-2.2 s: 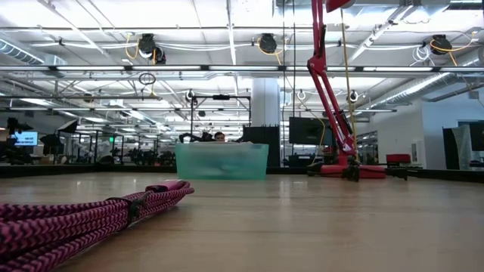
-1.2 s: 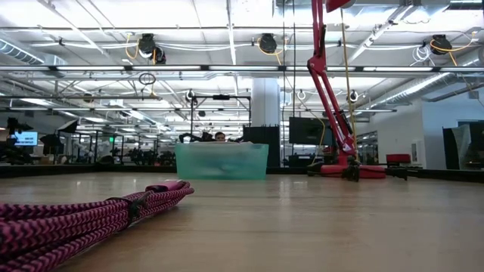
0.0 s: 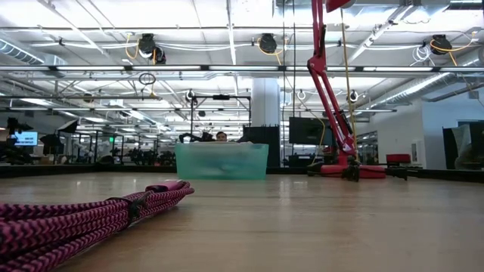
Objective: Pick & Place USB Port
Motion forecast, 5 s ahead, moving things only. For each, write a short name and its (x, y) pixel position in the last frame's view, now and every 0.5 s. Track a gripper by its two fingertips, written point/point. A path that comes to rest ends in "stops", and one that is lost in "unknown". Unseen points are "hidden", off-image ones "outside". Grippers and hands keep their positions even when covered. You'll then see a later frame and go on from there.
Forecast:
robot's left gripper: outside outside (124, 95)/(135, 69) outside outside outside (85, 42)/outside (52, 181)/(110, 134) (75, 231)/(140, 202) (86, 249)/(99, 247) outside
robot's right gripper: outside outside outside outside/(394, 20) (406, 7)/(390, 35) (415, 10)/(397, 38) (417, 15)/(398, 42) (417, 16)/(398, 42) (417, 15)/(398, 41) (417, 13)/(397, 40) outside/(382, 22)

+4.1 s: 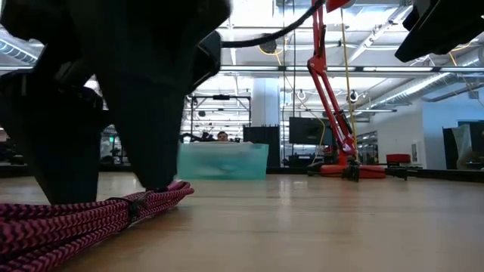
robot's left gripper: (63, 270)/(128, 253) (104, 239)/(107, 239) outside outside outside outside outside outside outside outside outside
robot's right gripper: (417, 15)/(397, 41) (416, 13)/(397, 40) outside outside outside outside outside outside outside outside outside

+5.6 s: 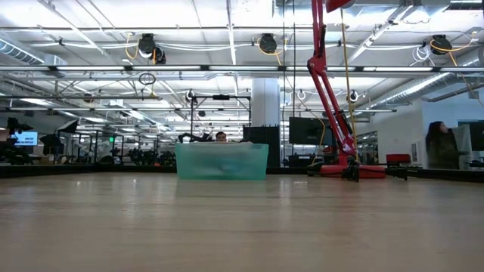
robot's right gripper: outside outside outside outside outside (310, 44)/(310, 44) (362, 75)/(362, 75) (389, 90)/(389, 90) (398, 118)/(398, 118) stops

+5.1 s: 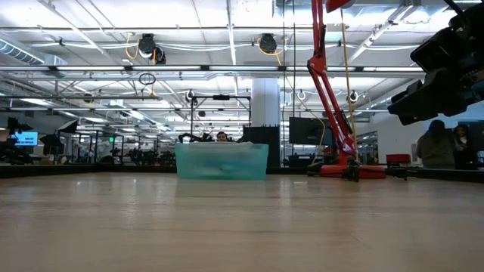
robot's left gripper: outside outside outside outside (207, 15)/(208, 14) (183, 93)/(183, 93) (140, 65)/(140, 65) (145, 87)/(145, 87) (119, 73)/(119, 73) (109, 59)/(109, 59) (119, 68)/(119, 68)
robot's right gripper: (399, 120)/(399, 120) (394, 83)/(394, 83) (393, 46)/(393, 46) (393, 46)/(393, 46) (393, 46)/(393, 46) (393, 47)/(393, 47) stops

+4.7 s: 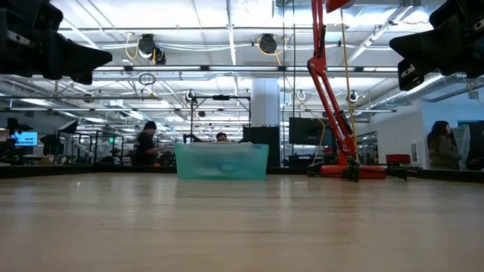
robot's left gripper: (112, 58)/(111, 58) (123, 70)/(123, 70) stops

